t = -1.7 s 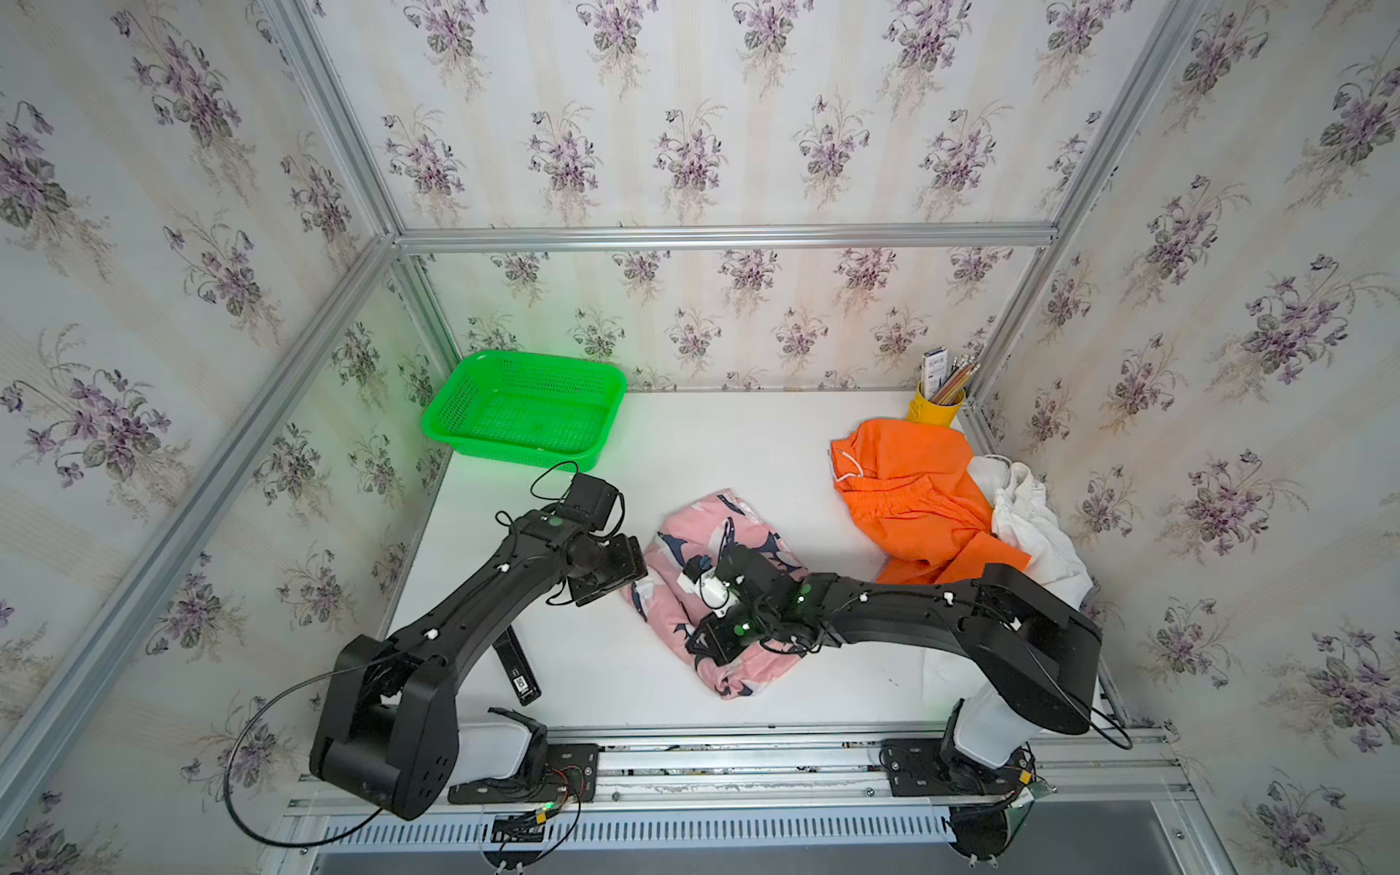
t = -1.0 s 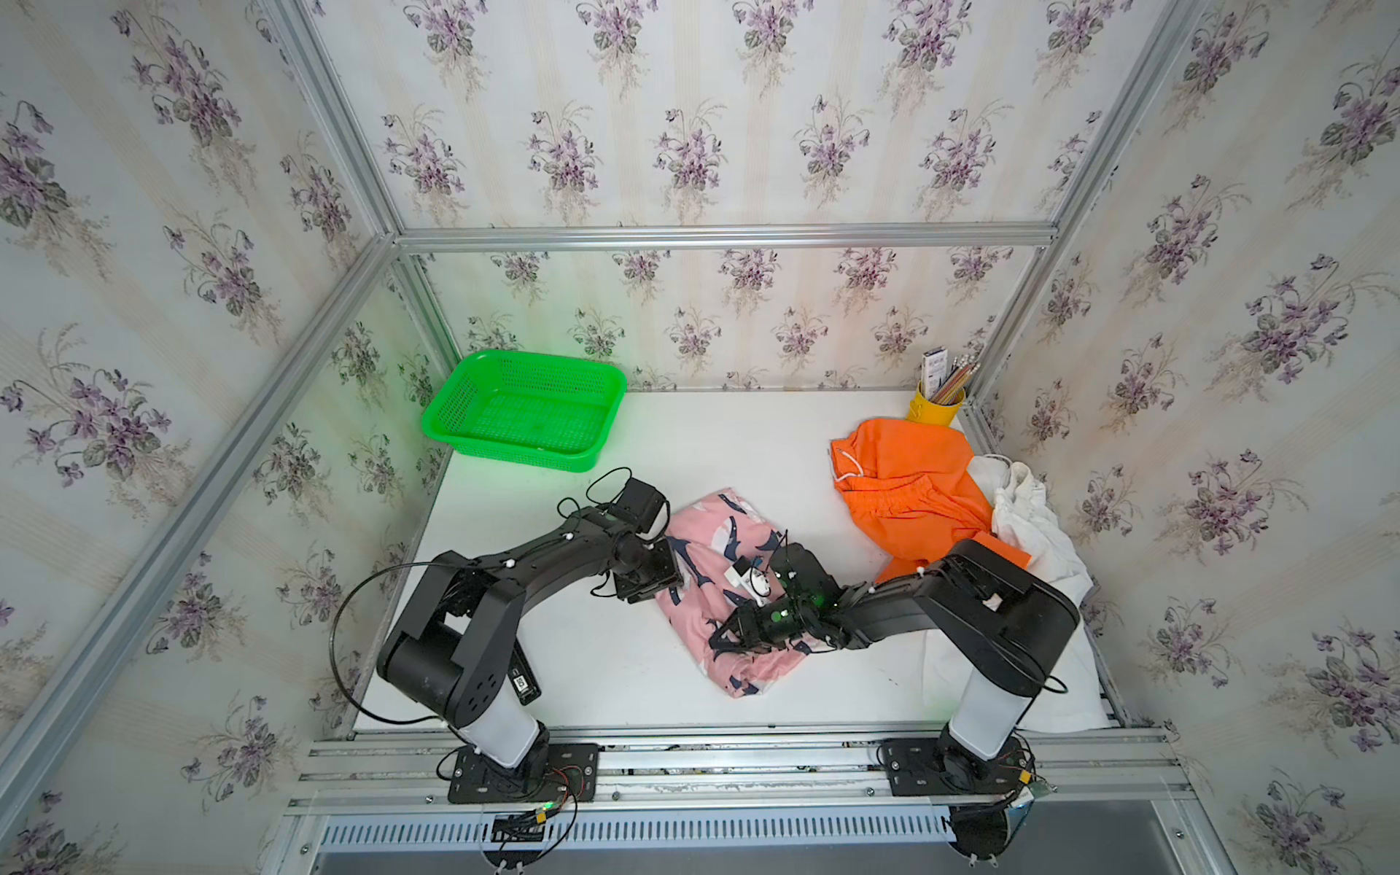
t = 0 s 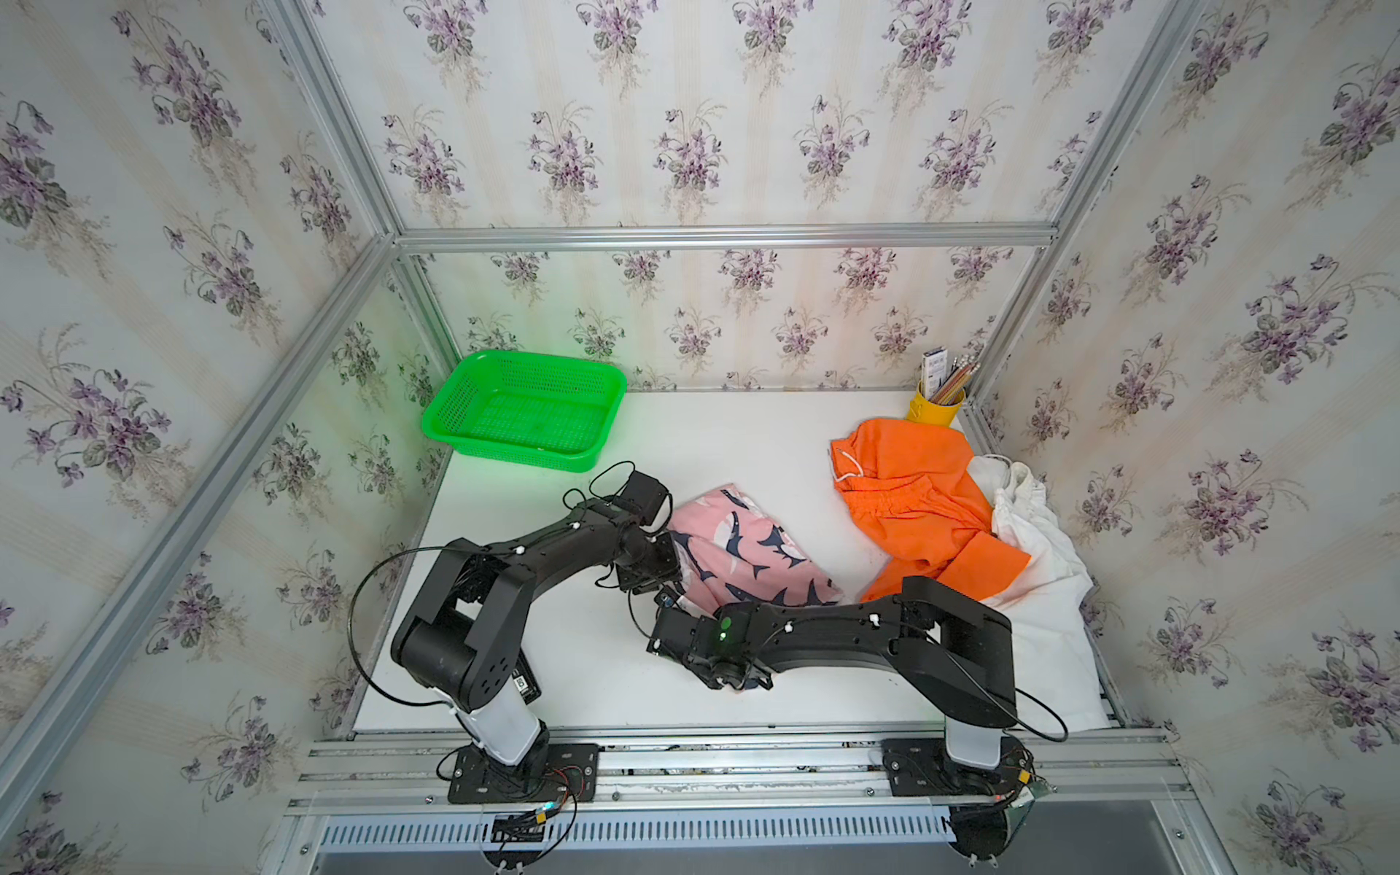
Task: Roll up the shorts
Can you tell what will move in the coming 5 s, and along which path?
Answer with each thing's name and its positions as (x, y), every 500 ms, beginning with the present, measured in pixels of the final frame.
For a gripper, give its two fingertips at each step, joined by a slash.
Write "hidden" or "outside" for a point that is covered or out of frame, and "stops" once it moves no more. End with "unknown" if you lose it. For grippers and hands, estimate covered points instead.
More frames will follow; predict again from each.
pink shark-print shorts: (746, 580) (740, 590) (735, 600) (733, 604) (733, 604) (731, 603) (730, 600) (740, 595) (744, 593) (722, 604) (713, 615)
robot's left gripper: (660, 585)/(680, 577) (624, 578)/(660, 562) (649, 571)/(689, 559) (661, 574)/(683, 568) (655, 576)/(678, 569) (605, 569)/(638, 557) (624, 566)/(665, 555) (671, 553)/(698, 546) (672, 554)/(699, 548) (661, 554)/(691, 546) (616, 543)/(653, 531)
robot's right gripper: (705, 648)/(723, 626) (692, 645)/(697, 642) (724, 646)/(728, 647) (711, 605)/(743, 596) (700, 661)/(730, 624) (693, 654)/(701, 646) (730, 623)/(736, 624) (733, 600)/(762, 598) (707, 623)/(751, 586) (724, 633)/(739, 615) (715, 640)/(728, 635)

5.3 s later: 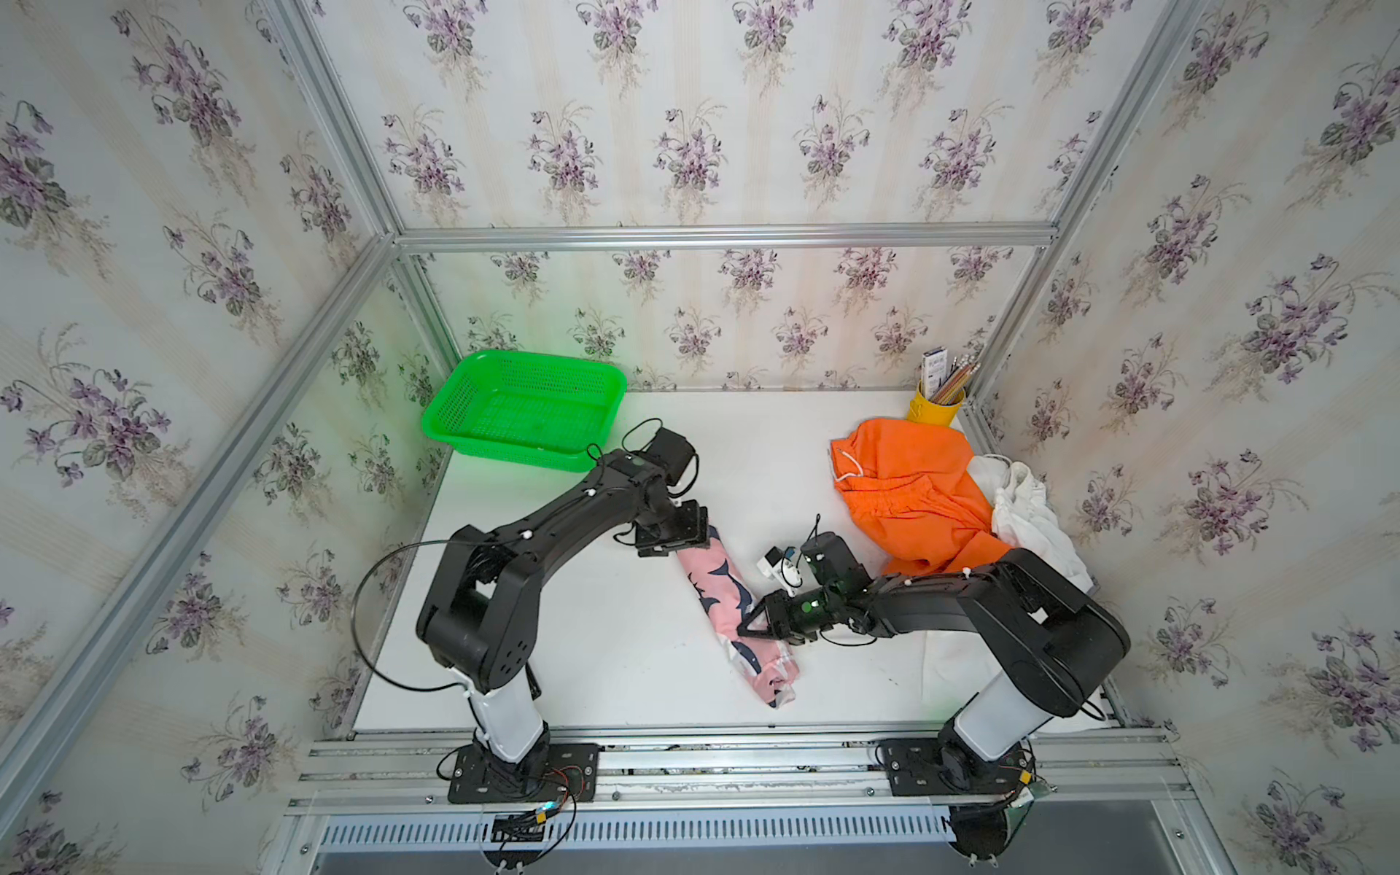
pink shark-print shorts: (735, 615) (743, 610) (740, 604) (735, 593) (743, 600) (730, 581) (680, 500) (618, 427) (572, 400) (562, 406) (554, 402)
robot's left gripper: (669, 551)/(707, 544) (699, 557)/(727, 551) (687, 559)/(715, 553) (662, 533)/(697, 523) (691, 569)/(732, 556) (722, 578)/(754, 571) (697, 508)/(713, 503) (569, 372)/(580, 358) (541, 391)/(545, 376) (530, 404)/(532, 387) (526, 399)/(535, 363)
robot's right gripper: (740, 633)/(752, 637) (750, 594)/(786, 588) (745, 648)/(783, 614) (744, 646)/(759, 639) (748, 635)/(759, 638) (753, 638)/(763, 641) (749, 599)/(778, 604) (744, 587)/(776, 590) (736, 588)/(769, 592) (731, 585)/(763, 588) (737, 572)/(769, 575)

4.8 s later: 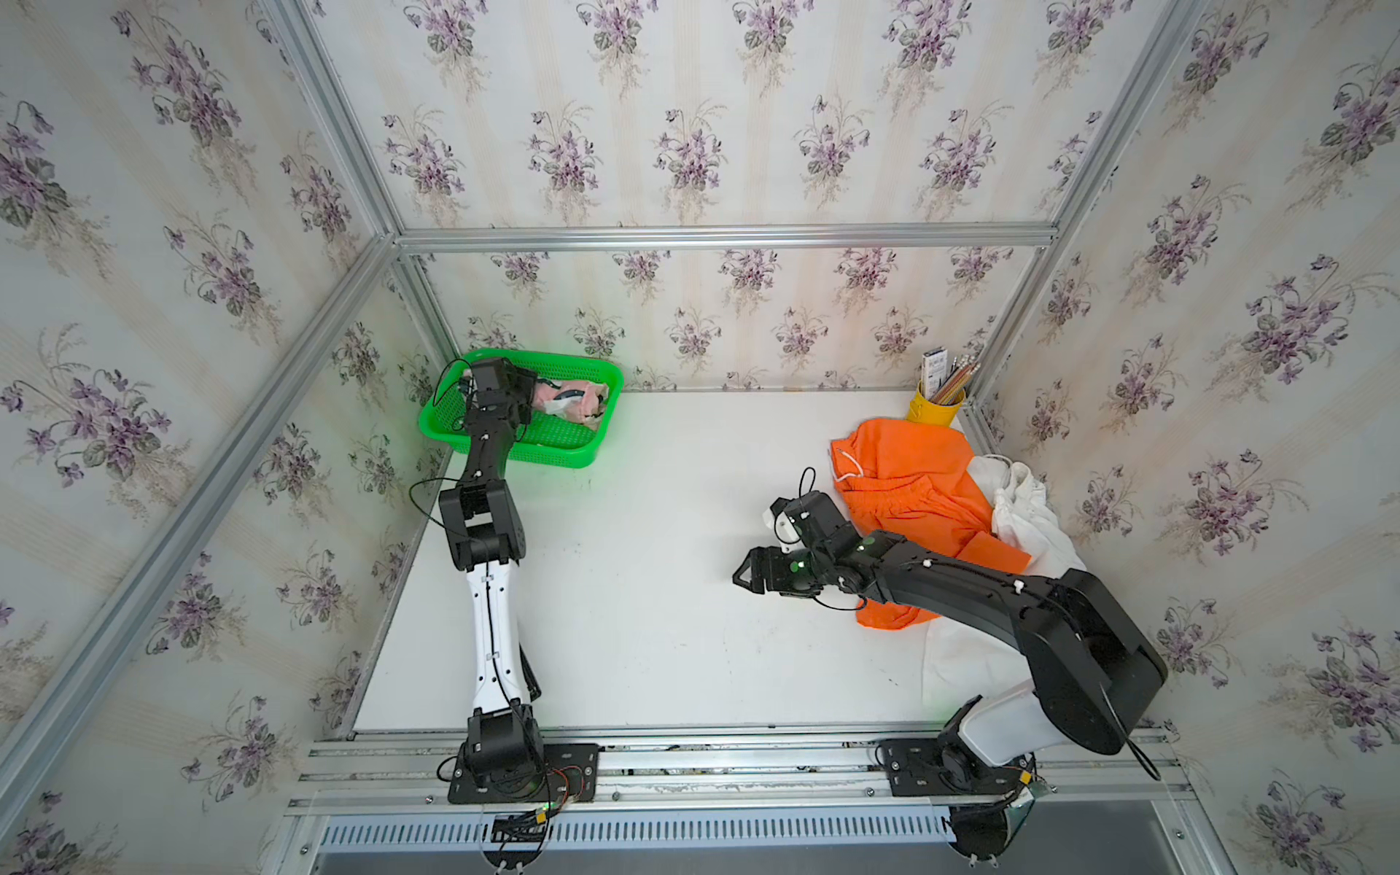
orange drawstring shorts: (921, 510) (921, 510) (921, 510) (921, 515) (918, 520) (906, 528) (788, 555) (698, 576) (713, 546) (717, 535) (718, 534)
robot's left gripper: (525, 399)/(530, 368) (532, 390)/(548, 349) (559, 469)/(583, 432) (580, 443)/(598, 416) (588, 451)/(613, 423) (612, 490)/(644, 466) (592, 501)/(630, 479) (577, 582)/(619, 561) (589, 617)/(630, 598) (621, 644)/(657, 631) (657, 643)/(674, 637)
robot's right gripper: (734, 579)/(766, 583) (746, 566)/(779, 567) (762, 550)/(798, 549) (799, 522)/(837, 527) (831, 489)/(871, 491) (848, 488)/(851, 488) (699, 563)/(707, 558) (702, 599)/(739, 587) (736, 527)/(753, 525) (709, 514)/(739, 509) (700, 539)/(714, 536)

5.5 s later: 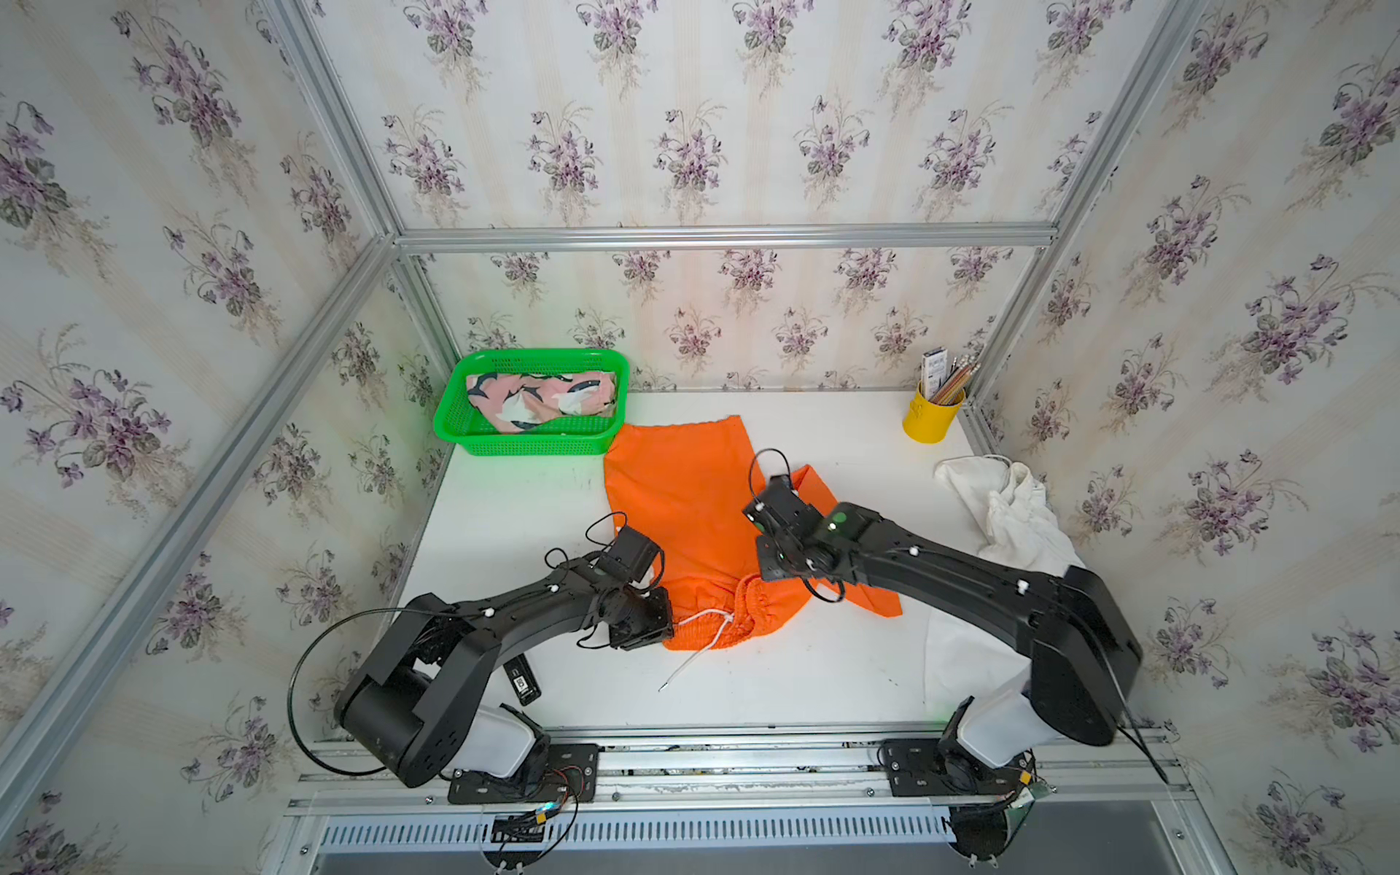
orange drawstring shorts: (720, 534) (732, 542) (737, 545) (755, 529) (710, 475) (695, 390) (680, 388) (715, 503) (738, 539) (743, 540) (761, 551)
robot's left gripper: (665, 638)/(671, 636) (657, 639)/(666, 636) (655, 638)/(661, 636) (650, 589)/(654, 588) (567, 376)/(572, 376) (597, 320)/(602, 319) (636, 317)/(641, 317) (832, 589)/(851, 605) (737, 567)/(770, 580) (643, 624)/(675, 621) (640, 551)/(672, 546)
robot's right gripper: (777, 553)/(779, 553) (808, 633)/(843, 641) (802, 628)/(825, 637) (792, 562)/(794, 563) (879, 352)/(882, 352) (840, 301)/(843, 302) (844, 250)/(846, 251) (839, 432)/(841, 433) (846, 437)/(863, 442) (829, 539)/(842, 545) (876, 532)/(894, 543)

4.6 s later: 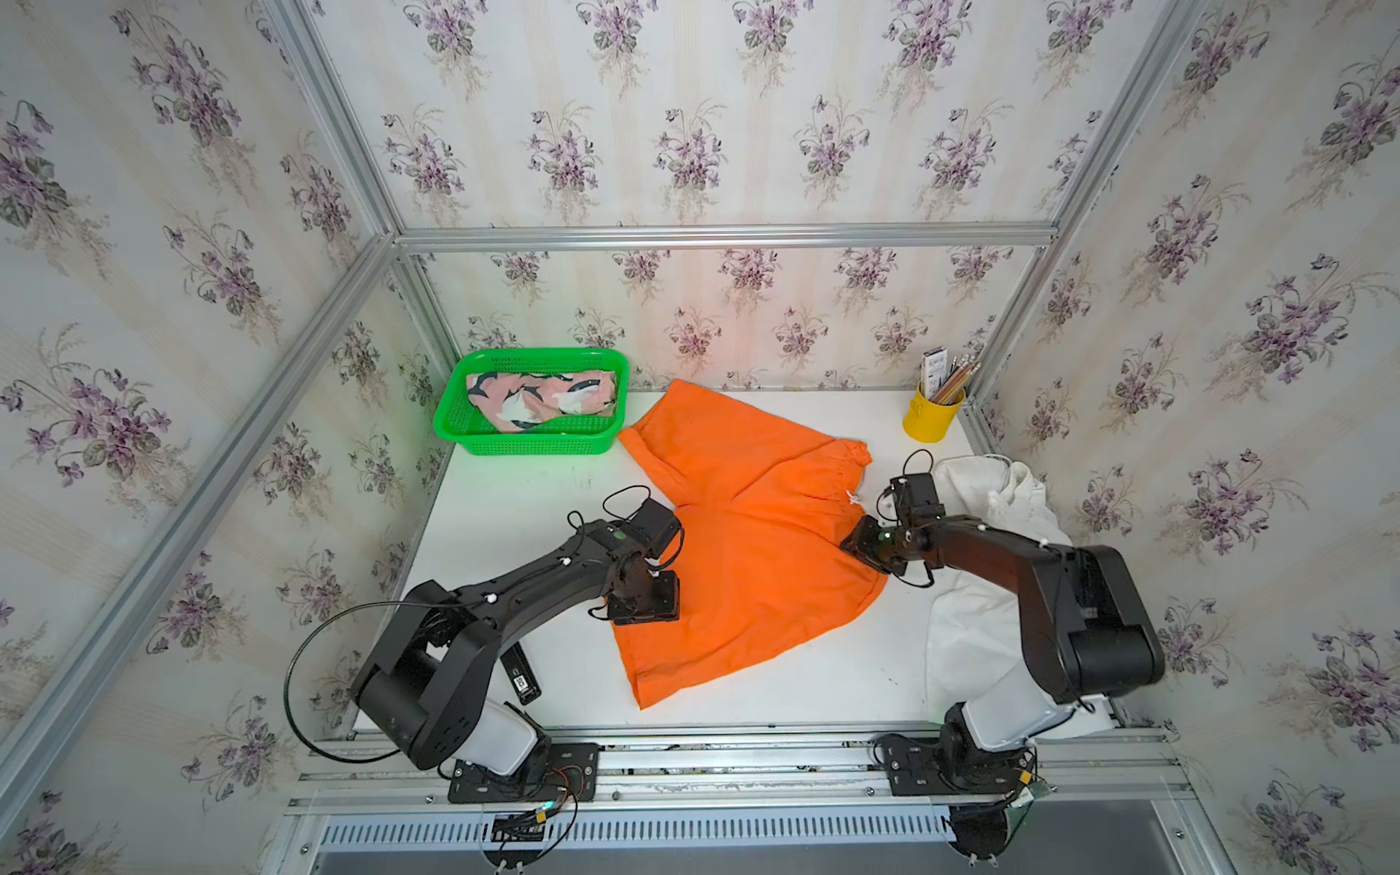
robot's left gripper: (644, 618)/(676, 615) (650, 526)/(681, 522) (669, 452)/(696, 447) (636, 510)/(661, 501) (619, 510)/(649, 501) (644, 605)/(676, 600) (629, 553)/(657, 542) (591, 549)/(624, 538) (576, 620)/(611, 606) (580, 665)/(617, 649) (605, 652)/(640, 635)
robot's right gripper: (843, 548)/(857, 557) (867, 509)/(884, 519) (840, 485)/(853, 491) (831, 504)/(844, 511) (832, 476)/(844, 483) (849, 530)/(864, 537) (832, 538)/(847, 546) (878, 567)/(902, 579) (884, 558)/(906, 572) (887, 565)/(893, 569) (888, 567)/(892, 569)

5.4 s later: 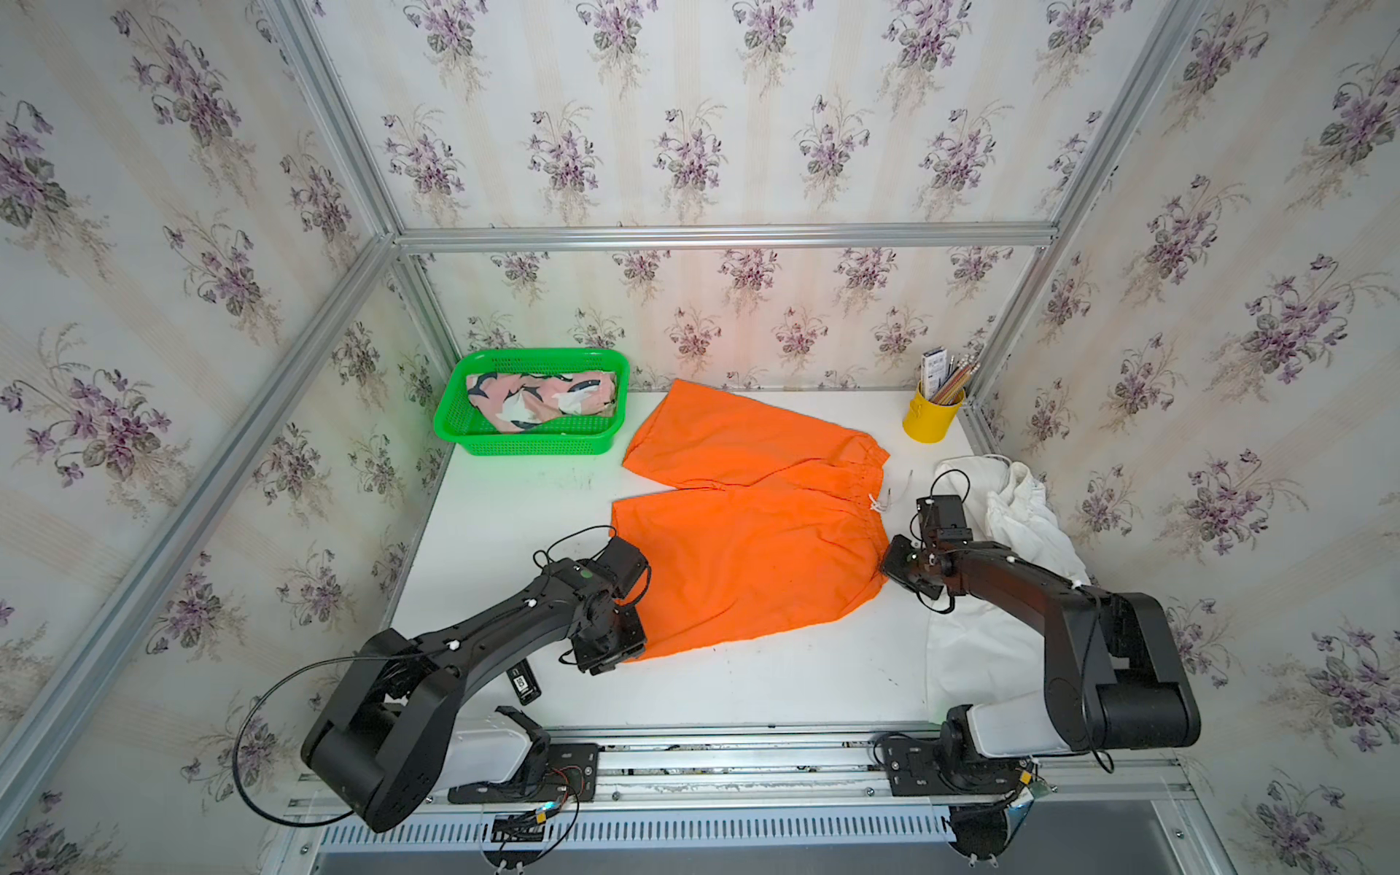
orange drawstring shorts: (744, 521) (744, 519) (743, 513) (736, 514) (762, 501) (768, 499) (760, 507) (719, 547) (709, 563) stops
robot's left gripper: (615, 666)/(637, 655) (628, 652)/(628, 652) (582, 602)/(584, 601) (593, 475)/(595, 475) (668, 402)/(700, 401) (675, 455)/(711, 455) (681, 504)/(713, 504) (703, 480)/(732, 479) (700, 455)/(734, 459) (647, 562)/(686, 572) (615, 629)/(659, 638)
robot's right gripper: (888, 569)/(892, 572) (887, 575)/(891, 577) (900, 569)/(903, 571) (885, 550)/(887, 553) (895, 508)/(906, 520) (889, 460)/(911, 473) (857, 498)/(868, 503) (746, 607)/(759, 610) (807, 514)/(829, 524) (816, 492)/(832, 499) (815, 505)/(829, 513)

